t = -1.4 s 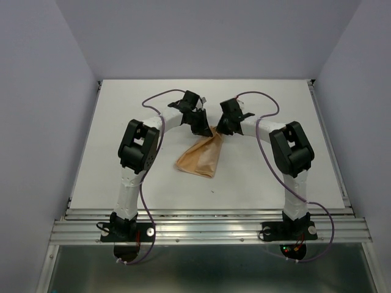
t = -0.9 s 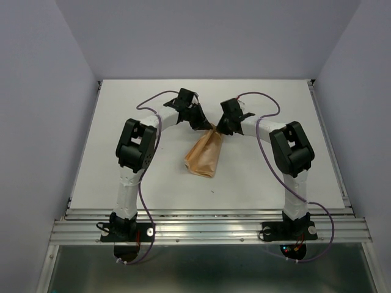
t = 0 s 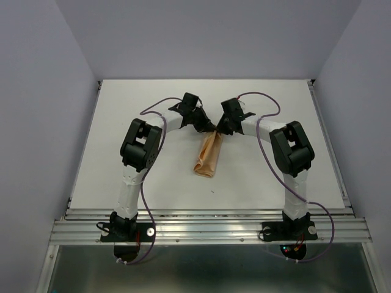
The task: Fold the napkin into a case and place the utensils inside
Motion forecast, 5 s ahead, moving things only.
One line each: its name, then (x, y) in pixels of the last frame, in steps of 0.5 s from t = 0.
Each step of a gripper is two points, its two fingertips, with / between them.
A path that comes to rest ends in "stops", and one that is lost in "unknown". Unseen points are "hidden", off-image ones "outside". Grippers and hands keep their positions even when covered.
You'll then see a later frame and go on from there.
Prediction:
robot's left gripper: (217, 129)/(217, 129) (216, 132)/(216, 132) (217, 132)/(217, 132) (218, 132)/(218, 132) (218, 132)/(218, 132) (214, 133)/(219, 130) (206, 129)/(214, 126) (208, 134)/(214, 133) (208, 133)/(215, 133) (209, 131)/(220, 131) (212, 133)/(222, 135)
robot's right gripper: (218, 130)/(218, 130) (220, 132)/(220, 132) (217, 136)/(232, 144) (206, 143)/(219, 152) (210, 149)/(215, 153) (214, 153)/(214, 153) (214, 154)/(214, 154) (213, 157)/(213, 157) (214, 155)/(220, 160) (232, 146)/(239, 152) (241, 145)/(248, 150)

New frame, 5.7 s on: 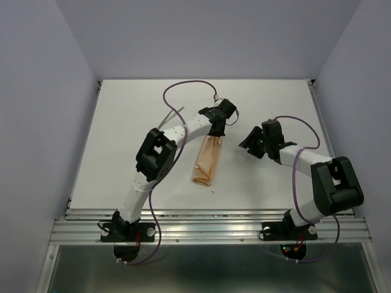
robot's right gripper: (240, 144)/(247, 150) (224, 143)/(231, 144) (221, 143)/(235, 144) (220, 143)/(227, 142) (219, 145)/(224, 144) (219, 142)/(224, 141) (218, 140)/(221, 140) stops

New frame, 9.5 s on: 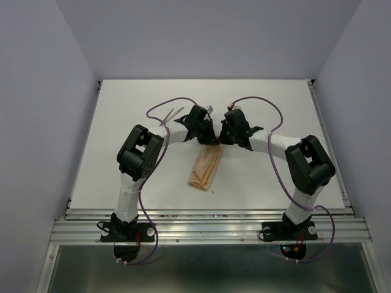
robot's left gripper: (218, 143)/(218, 143) (221, 143)/(221, 143) (221, 143)/(221, 143) (215, 137)/(215, 137) (213, 137)/(213, 137) (218, 140)/(218, 140) (221, 141)/(221, 141) (218, 137)/(218, 137) (213, 139)/(213, 139) (218, 144)/(218, 144) (221, 142)/(221, 142)

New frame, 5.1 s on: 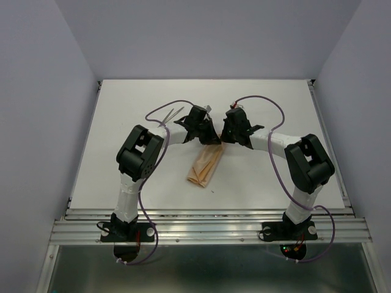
robot's left gripper: (221, 142)/(221, 142) (223, 142)/(223, 142) (224, 142)/(224, 142) (224, 142)/(224, 142) (224, 143)/(224, 143) (224, 143)/(224, 143) (223, 143)/(223, 143) (222, 142)/(222, 142) (217, 133)/(217, 133) (220, 139)/(220, 139) (223, 137)/(223, 137)

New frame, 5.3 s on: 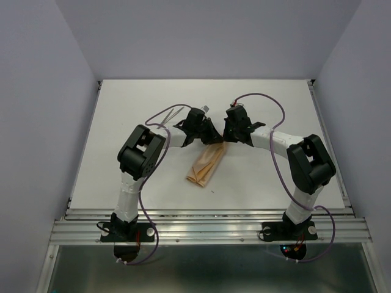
robot's left gripper: (224, 140)/(224, 140) (225, 141)/(225, 141) (228, 142)/(228, 142) (223, 141)/(223, 141) (211, 141)/(211, 141) (200, 140)/(200, 140) (204, 146)/(204, 146) (208, 147)/(208, 147) (204, 136)/(204, 136) (209, 145)/(209, 145) (214, 150)/(214, 150)

